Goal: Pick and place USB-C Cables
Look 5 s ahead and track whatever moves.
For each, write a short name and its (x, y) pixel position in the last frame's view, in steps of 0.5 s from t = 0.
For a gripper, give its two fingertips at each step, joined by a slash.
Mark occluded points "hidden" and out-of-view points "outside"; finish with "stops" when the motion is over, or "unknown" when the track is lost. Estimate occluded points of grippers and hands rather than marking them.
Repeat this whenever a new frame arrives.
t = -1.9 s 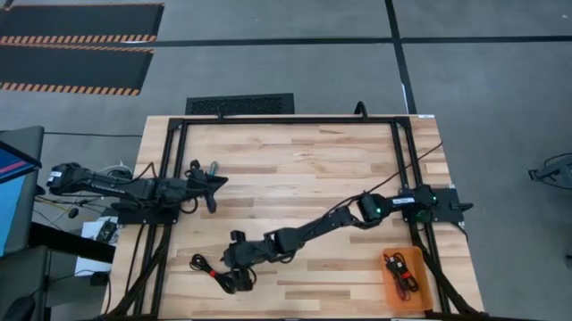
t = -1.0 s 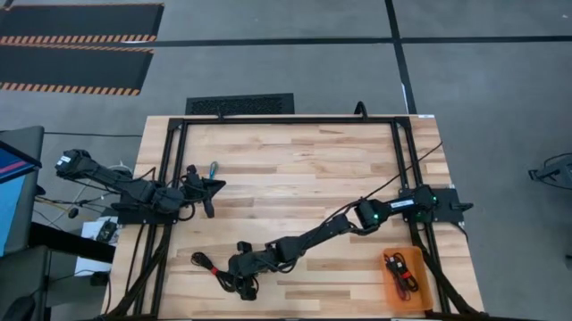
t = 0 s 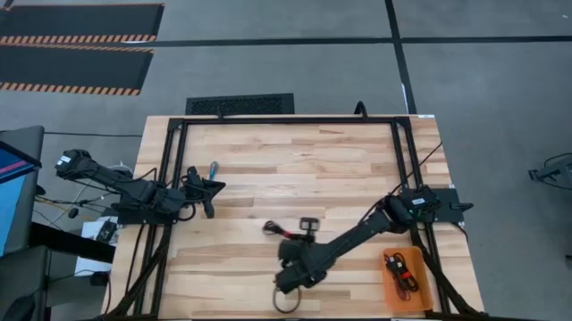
black coiled cable with red tie: (290, 236) (344, 249) (398, 261) (419, 270) (417, 276) (413, 276) (409, 277) stops
robot's left gripper: (225, 184)/(225, 184) (222, 177)/(222, 177) (220, 172)/(220, 172) (221, 175)/(221, 175) (221, 175)/(221, 175) (220, 173)/(220, 173) (219, 173)/(219, 173) (223, 180)/(223, 180) (222, 179)/(222, 179) (221, 178)/(221, 178) (217, 174)/(221, 177)
robot's right gripper: (301, 237)/(301, 237) (347, 239)/(348, 239) (407, 254)/(408, 254) (439, 279)/(439, 278) (429, 286)/(429, 286) (420, 294)/(424, 290) (408, 295)/(416, 284) (353, 257)/(356, 246) (259, 210)/(261, 200) (250, 188)/(252, 181) (251, 166)/(254, 157)

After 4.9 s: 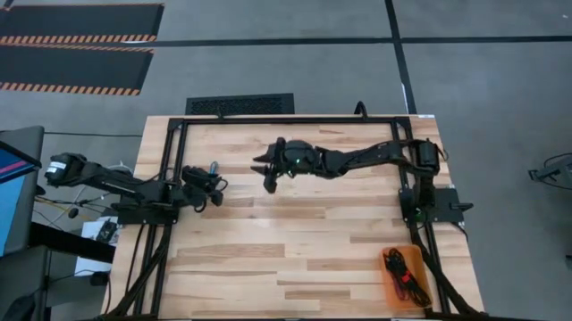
teal coiled cable: (211, 179) (211, 179) (212, 181) (222, 182) (237, 184) (244, 190) (244, 196) (241, 202) (241, 202) (243, 202) (247, 198)
robot's left gripper: (219, 175)/(221, 177) (212, 172)/(216, 175) (211, 178)/(211, 179) (227, 179)/(228, 179) (245, 179)/(245, 179) (250, 187)/(250, 187) (246, 195)/(246, 195) stops
robot's right gripper: (250, 169)/(253, 161) (253, 165)/(256, 156) (254, 156)/(257, 147) (255, 160)/(257, 152) (253, 169)/(254, 162) (252, 175)/(253, 167) (249, 194)/(248, 182) (249, 203)/(246, 185) (248, 203)/(247, 186) (248, 194)/(247, 193) (249, 194)/(248, 194)

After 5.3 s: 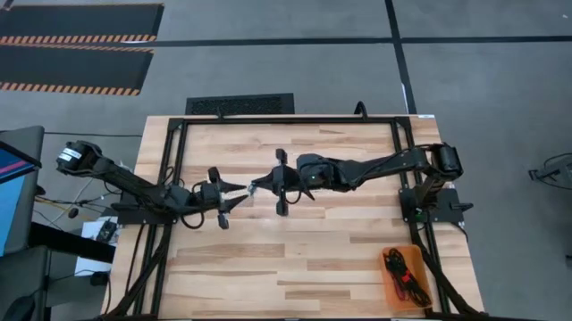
teal coiled cable: (253, 191) (290, 186) hidden hidden (410, 262) (411, 288) (409, 289) stops
robot's left gripper: (247, 188)/(248, 195) (242, 189)/(245, 198) (242, 174)/(247, 184) (244, 162)/(249, 171) (248, 165)/(251, 174) stops
robot's right gripper: (252, 184)/(252, 183) (284, 181)/(284, 180) (332, 186)/(333, 186) (369, 200)/(369, 199) (397, 234)/(398, 234) (400, 262)/(400, 262) (396, 270)/(398, 269) (401, 261)/(406, 258) (401, 285)/(405, 282) (410, 296)/(411, 295) (394, 280)/(395, 279)

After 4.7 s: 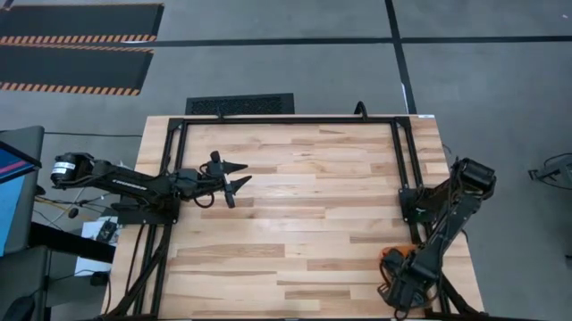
robot's left gripper: (248, 166)/(251, 175) (248, 166)/(251, 175) (248, 165)/(251, 175) (248, 165)/(251, 174) (249, 168)/(251, 174) (247, 172)/(247, 172) (230, 167)/(230, 167) (217, 168)/(217, 168) (216, 169)/(216, 169) stops
robot's right gripper: (406, 290)/(407, 290) (395, 275)/(395, 275) (357, 253)/(357, 252) (287, 232)/(287, 232) (286, 197)/(286, 197) (315, 187)/(315, 187) (340, 182)/(340, 182) (350, 178)/(350, 178) (353, 178)/(353, 178) (356, 182)/(356, 182) (362, 191)/(362, 191)

